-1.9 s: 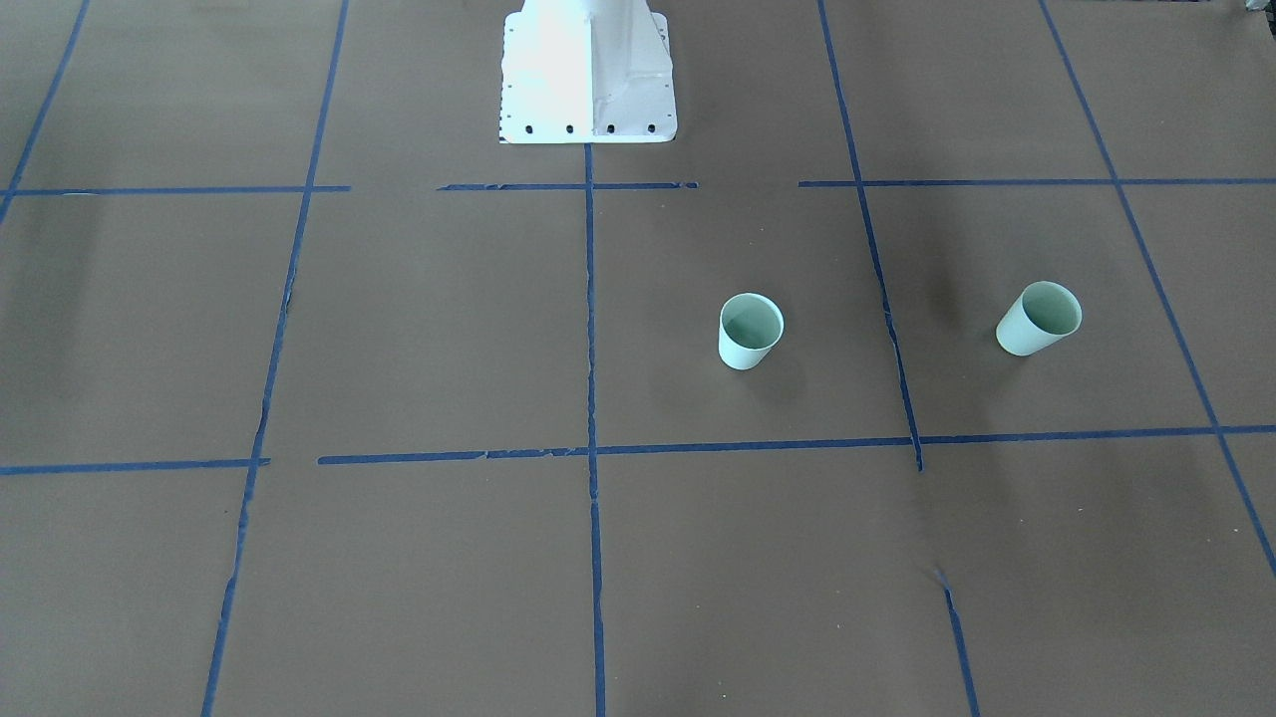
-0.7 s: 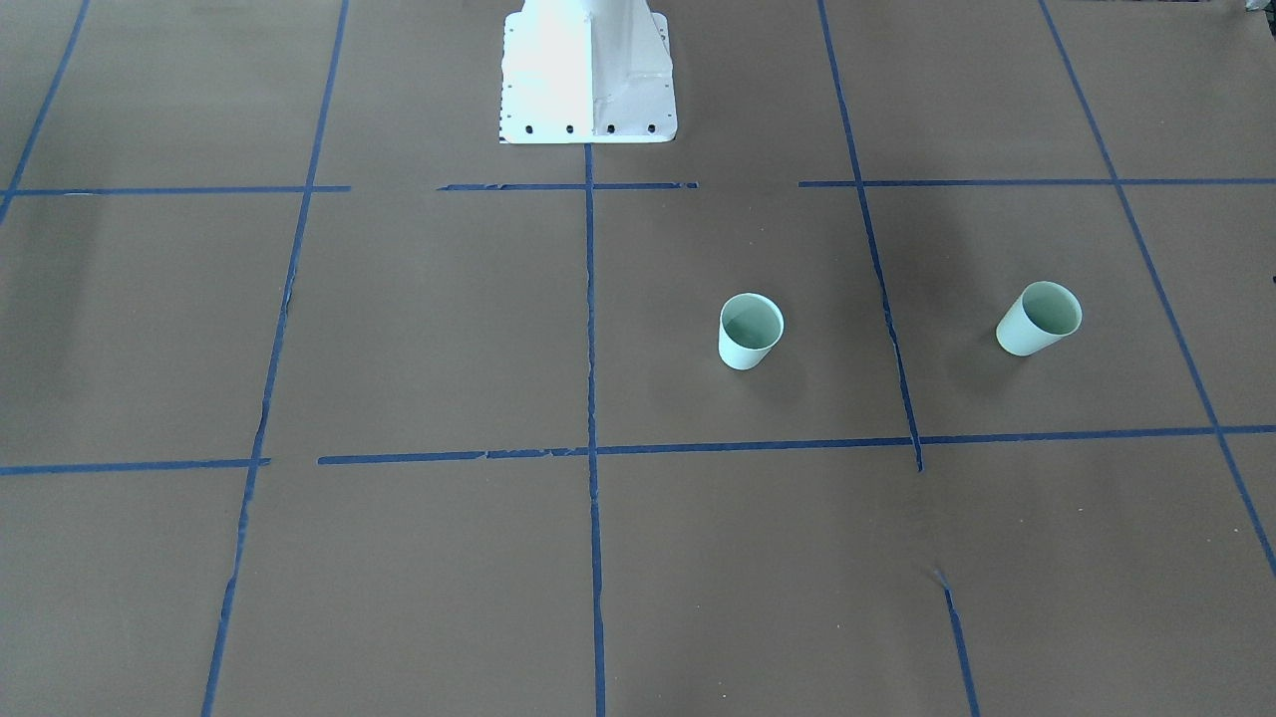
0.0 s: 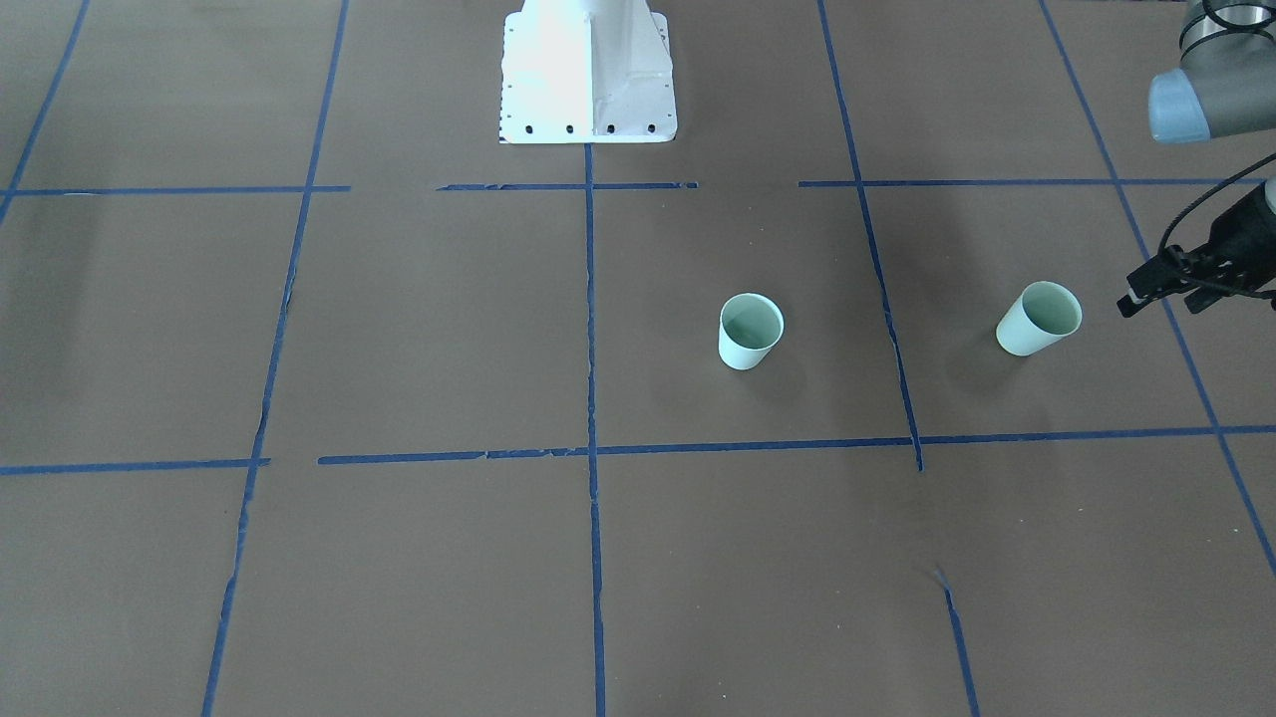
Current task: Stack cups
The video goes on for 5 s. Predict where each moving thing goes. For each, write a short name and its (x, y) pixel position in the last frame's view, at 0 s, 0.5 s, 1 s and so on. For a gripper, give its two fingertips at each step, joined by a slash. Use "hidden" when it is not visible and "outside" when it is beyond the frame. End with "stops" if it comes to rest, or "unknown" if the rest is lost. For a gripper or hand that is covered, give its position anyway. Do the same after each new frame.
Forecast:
mint green cup: (1039, 319) (1039, 319) (1039, 318) (1038, 316) (1037, 314) (1040, 306) (1066, 269) (1050, 266) (884, 269) (822, 284) (774, 300)
robot's left gripper: (1182, 310)/(1119, 312) (1133, 319)/(1070, 321) (1118, 324)/(1056, 324) (1104, 322)/(1043, 321) (1083, 322)/(1037, 321) (1059, 313)/(1057, 313) (1101, 268)/(1099, 268) (1095, 263)/(1093, 264) (910, 264)/(907, 264) (820, 285)/(818, 285) (798, 299)/(796, 300)

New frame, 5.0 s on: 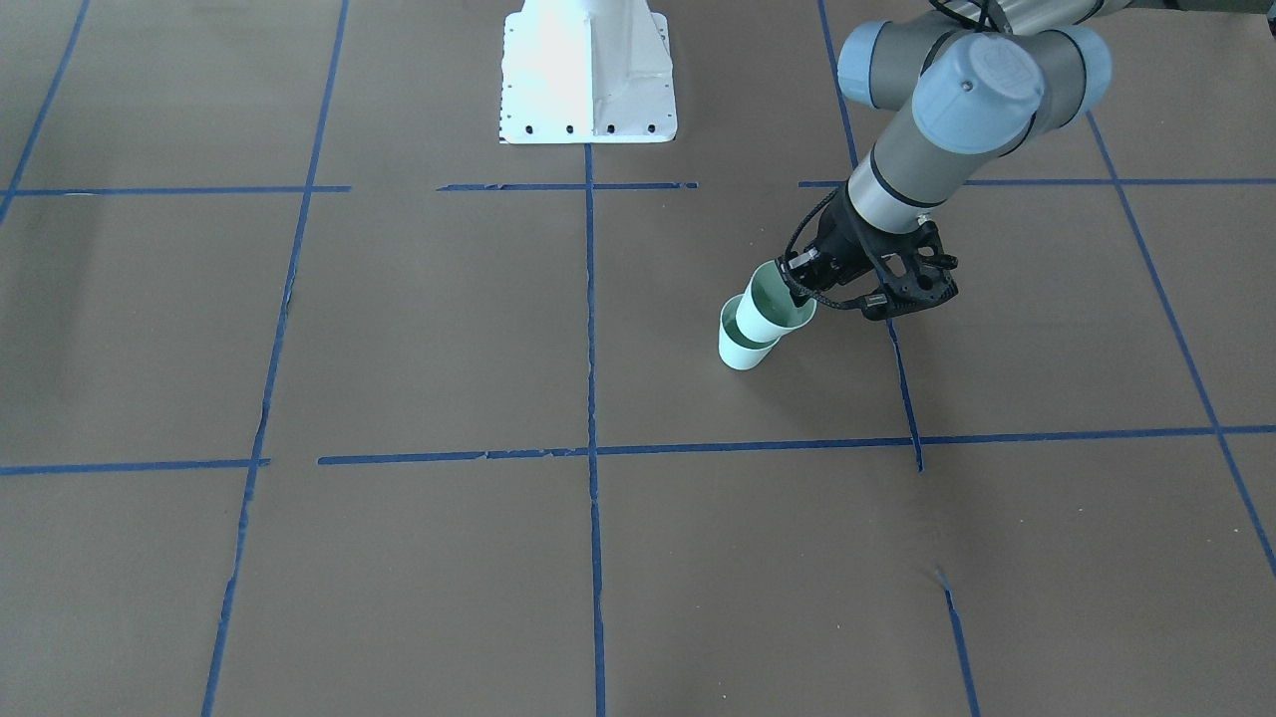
mint green cup: (774, 301) (765, 311) (756, 320) stops
robot's left gripper: (798, 299)/(796, 300) (790, 299)/(775, 302) (827, 288)/(765, 296) (984, 305)/(910, 310) (1254, 298)/(1164, 304) outside outside outside outside stops

